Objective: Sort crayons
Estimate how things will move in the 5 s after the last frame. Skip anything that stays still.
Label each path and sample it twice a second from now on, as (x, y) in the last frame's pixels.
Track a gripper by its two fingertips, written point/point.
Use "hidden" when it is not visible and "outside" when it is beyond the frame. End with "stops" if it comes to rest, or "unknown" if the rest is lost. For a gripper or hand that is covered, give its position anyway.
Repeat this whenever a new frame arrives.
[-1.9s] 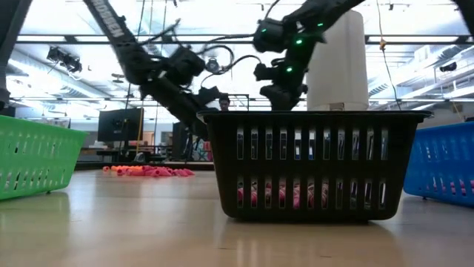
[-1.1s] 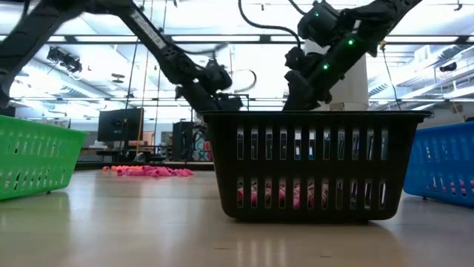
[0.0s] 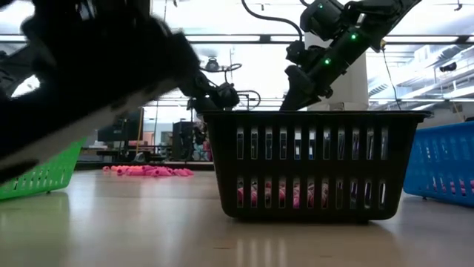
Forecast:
robot's left gripper: (238, 163)/(243, 162) (235, 166)/(240, 164) (233, 162)/(234, 162) (233, 169)/(233, 171) (230, 158)/(230, 161) (236, 161)/(236, 164) (231, 167)/(232, 169) (221, 170)/(220, 170) (216, 169)/(213, 170) (208, 179)/(206, 180) (207, 179)/(205, 180)

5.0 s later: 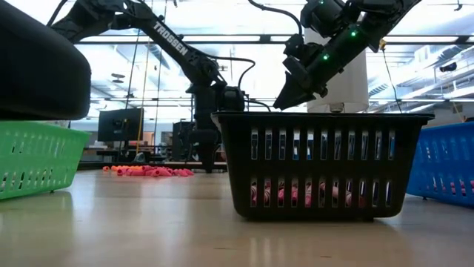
gray crayon: (212, 171) (212, 171) (212, 142) (264, 101) (289, 82) (305, 61) (322, 37) (338, 14) (373, 47) (408, 81) hidden
robot's left gripper: (207, 179)/(205, 180) (205, 180)/(205, 180) (221, 145)/(221, 145) (271, 97)/(271, 96) (285, 85)/(285, 84) (321, 42)/(321, 42) (339, 10)/(340, 9) (339, 10)/(340, 9) (323, 41)/(326, 36) (291, 67)/(290, 63) (269, 84)/(268, 82)
robot's right gripper: (274, 105)/(280, 107) (293, 113)/(297, 114) (276, 82)/(280, 83) (269, 47)/(274, 49) (309, 44)/(309, 50) (324, 66)/(325, 70) (327, 33)/(327, 39) (327, 30)/(327, 32) (330, 41)/(330, 42) (391, 91)/(391, 93) outside

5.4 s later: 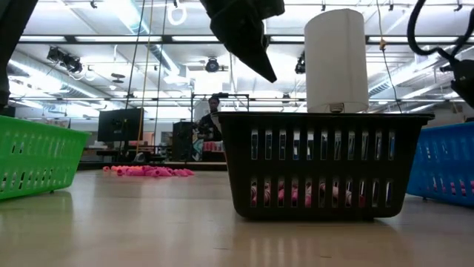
robot's left gripper: (273, 81)/(271, 78) (261, 87)/(259, 84) (261, 41)/(258, 36) (222, 43)/(220, 37) (177, 49)/(175, 43) (153, 53)/(150, 46) (144, 65)/(141, 59) (140, 75)/(137, 68) (140, 67)/(137, 61) (140, 55)/(137, 50) (140, 50)/(136, 45)
robot's right gripper: outside outside (456, 101)/(456, 108) (392, 61)/(391, 66) (386, 44)/(386, 47) (390, 34)/(390, 36) (391, 22)/(391, 24) (392, 0)/(392, 3) (382, 14)/(382, 15) (373, 33)/(373, 33) (365, 47)/(365, 47)

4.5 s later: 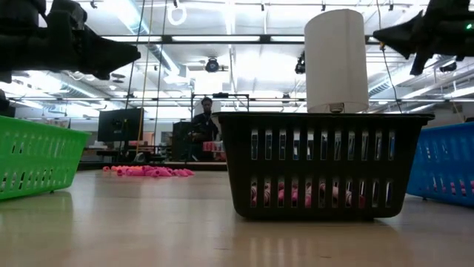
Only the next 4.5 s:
robot's right gripper: (373, 33)/(373, 33) (365, 47)/(365, 47) (361, 73)/(361, 74) stops

